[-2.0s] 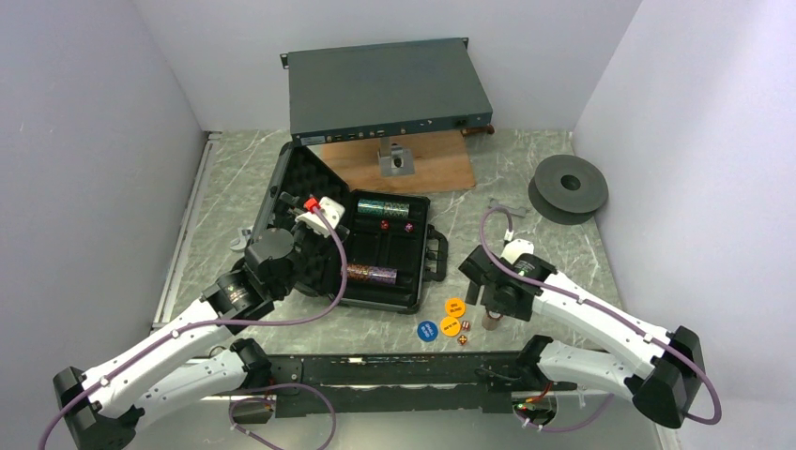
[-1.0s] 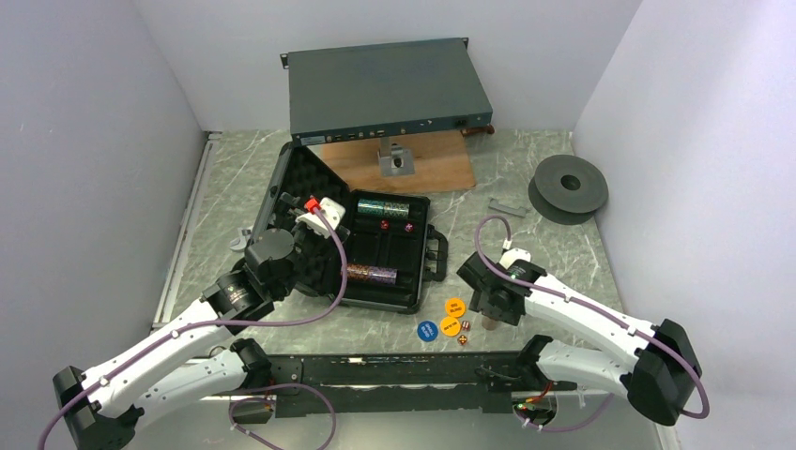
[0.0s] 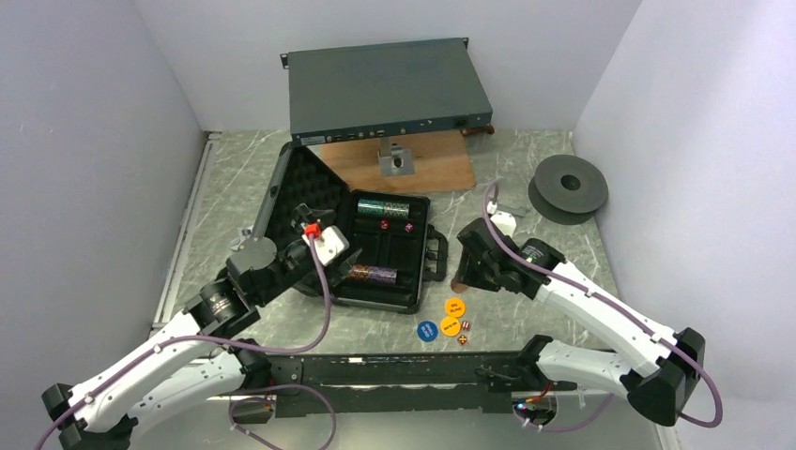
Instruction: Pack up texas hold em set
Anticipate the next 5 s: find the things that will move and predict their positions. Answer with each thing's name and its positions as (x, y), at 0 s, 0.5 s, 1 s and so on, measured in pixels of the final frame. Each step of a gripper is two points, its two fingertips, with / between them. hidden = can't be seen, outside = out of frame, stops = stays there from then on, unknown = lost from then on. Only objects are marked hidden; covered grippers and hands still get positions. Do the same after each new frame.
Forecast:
brown poker chip stack: (459, 285) (407, 276) (386, 271) (377, 269) hidden hidden hidden hidden hidden hidden hidden
robot's left gripper: (334, 212)/(361, 248) (370, 250)/(377, 294) (372, 251)/(380, 292) (371, 246)/(380, 273) (371, 249)/(377, 265) (366, 260)/(371, 276) (363, 265)/(366, 281) (358, 277)/(357, 293) (355, 279)/(354, 294) (350, 278)/(349, 293) (348, 276)/(347, 291)
robot's right gripper: (459, 275)/(475, 279) (408, 266)/(422, 267) (380, 262)/(393, 261) (373, 259)/(384, 258) (368, 254)/(382, 252) (388, 243)/(417, 239) (410, 251)/(442, 248) (419, 256)/(451, 252) stops

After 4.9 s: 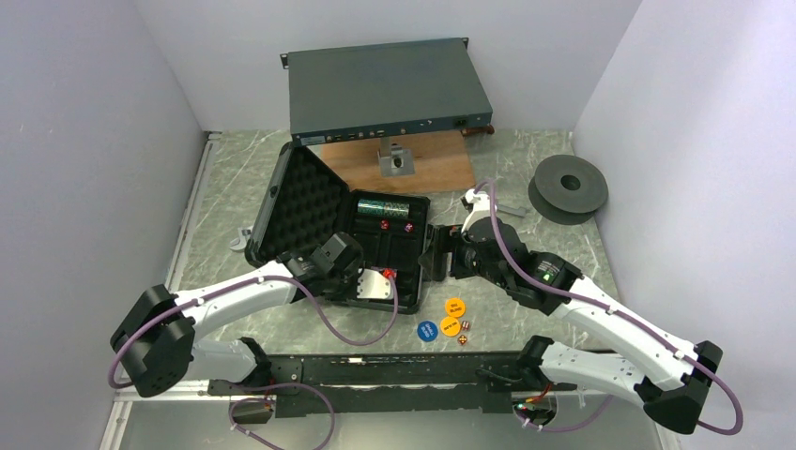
robot's left gripper: (349, 276)/(347, 291) (351, 266)/(349, 290) (354, 251)/(355, 276) (345, 226)/(359, 263) (320, 207)/(348, 238) (308, 201)/(339, 230) stops
robot's right gripper: (421, 259)/(453, 254) (421, 259)/(453, 254) (420, 261)/(453, 256) (424, 273)/(458, 269) (423, 301)/(454, 292) (408, 329)/(431, 310) (409, 331)/(428, 313) (415, 336)/(435, 322) (415, 336)/(435, 323) stops

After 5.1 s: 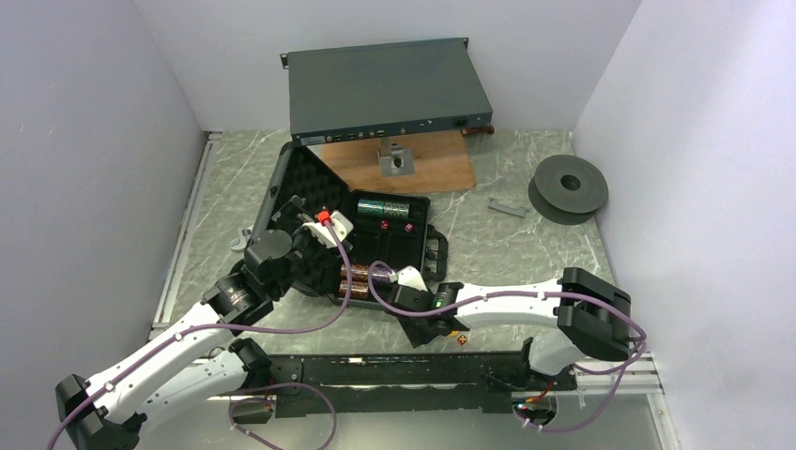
robot's right gripper: (415, 337)/(431, 327) (421, 337)/(437, 327) (429, 332)/(445, 322) (430, 324)/(447, 315) (417, 303)/(434, 294) (409, 276)/(426, 268) (400, 253)/(417, 246) (396, 253)/(412, 245) (396, 253)/(411, 246) (396, 257)/(411, 250) (395, 260)/(411, 253)

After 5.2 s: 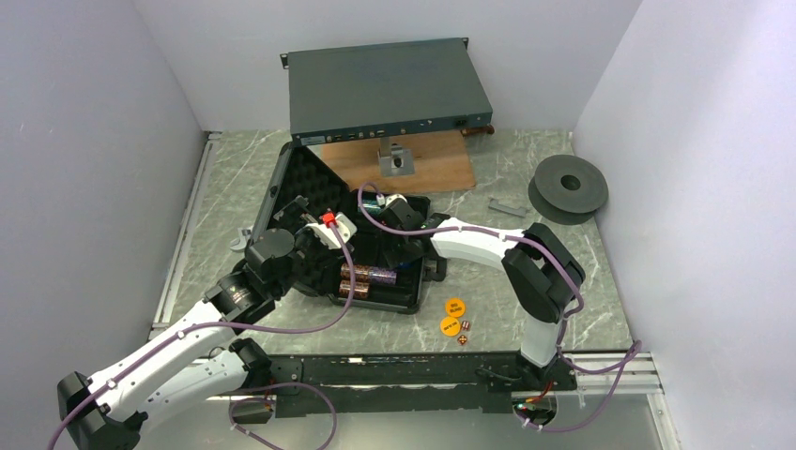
robot's right gripper: (392, 261)/(411, 252) (393, 254)/(417, 244) (412, 246)/(442, 238) (441, 266)/(478, 263) (443, 282)/(480, 282) (445, 300)/(473, 301) (441, 303)/(467, 303) stops

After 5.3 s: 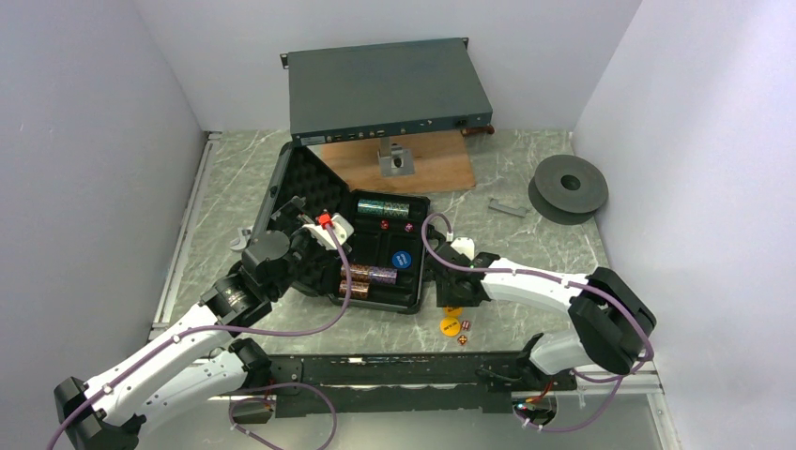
orange big blind button: (453, 308) (456, 308) (436, 307) (431, 307) (432, 307) (432, 307) (432, 307) (432, 307) (434, 308) (443, 309) (443, 309)
robot's right gripper: (444, 303)/(462, 303) (447, 303)/(464, 303) (449, 296)/(466, 295) (440, 289)/(465, 288) (426, 313)/(454, 307) (424, 315)/(452, 307) (422, 310)/(449, 303) (421, 304)/(446, 299) (424, 303)/(447, 298) (433, 309)/(455, 307) (432, 309)/(455, 306)

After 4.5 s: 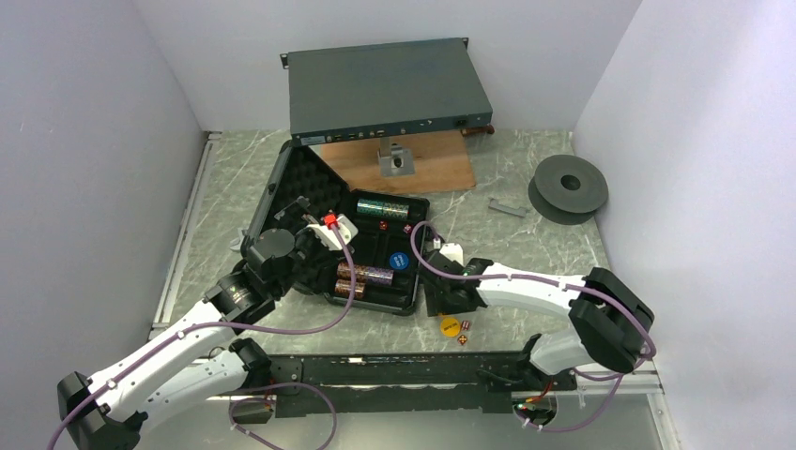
robot's right gripper: (434, 311)/(457, 308) (431, 309)/(454, 305) (428, 309)/(450, 305) (430, 308)/(447, 305) (440, 311)/(458, 308) (438, 302)/(456, 299) (422, 283)/(438, 279) (436, 304)/(465, 299) (437, 315)/(471, 311) (436, 315)/(465, 312) (438, 315)/(459, 313)

